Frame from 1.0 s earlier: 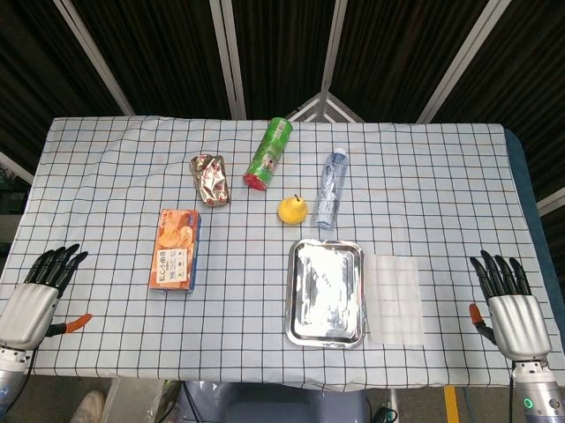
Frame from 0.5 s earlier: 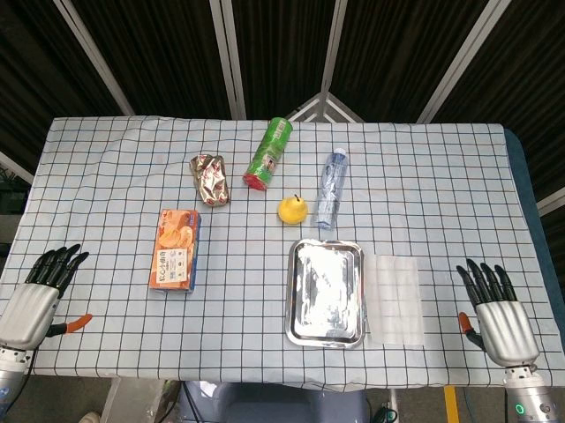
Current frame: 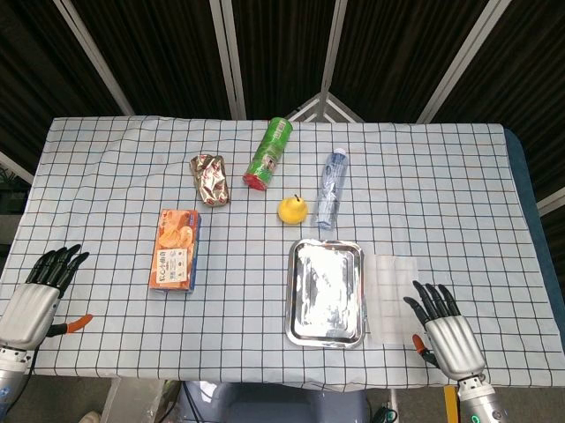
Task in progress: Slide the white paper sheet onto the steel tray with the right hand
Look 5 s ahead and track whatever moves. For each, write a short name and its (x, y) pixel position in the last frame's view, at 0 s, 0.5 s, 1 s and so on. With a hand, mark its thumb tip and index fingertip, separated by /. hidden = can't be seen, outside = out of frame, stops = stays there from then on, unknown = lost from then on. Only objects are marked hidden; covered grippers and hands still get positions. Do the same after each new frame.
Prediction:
white paper sheet: (394, 300) (394, 300) (394, 300) (394, 300) (393, 299) (392, 296) (388, 291) (388, 290) (384, 284) (347, 272) (321, 279)
right robot hand: (415, 335)/(404, 298) (411, 341)/(399, 294) (419, 347)/(403, 302) (423, 349)/(406, 304) (421, 346)/(406, 301) (417, 342)/(403, 297) (406, 336)/(397, 314) (404, 332)/(402, 323) (403, 325)/(401, 319) (368, 300)/(367, 294) (347, 301)/(347, 296)

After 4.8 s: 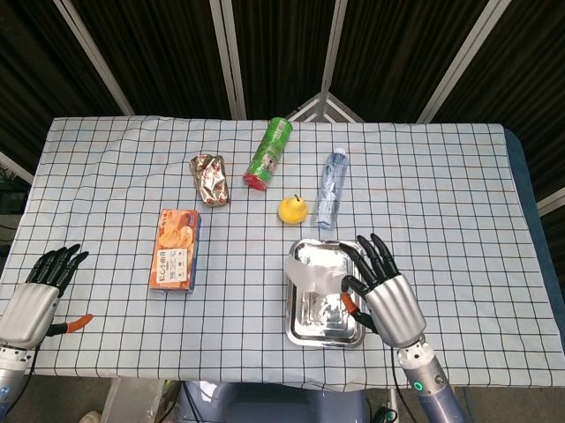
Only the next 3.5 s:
white paper sheet: (318, 275) (327, 284) (334, 294) stops
right robot hand: (343, 294)/(344, 289) (352, 311)/(352, 306) (358, 330)/(357, 324) (354, 331)/(353, 325) (351, 333)/(347, 322) (352, 335)/(339, 307) (359, 340)/(341, 298) (374, 337)/(355, 291)

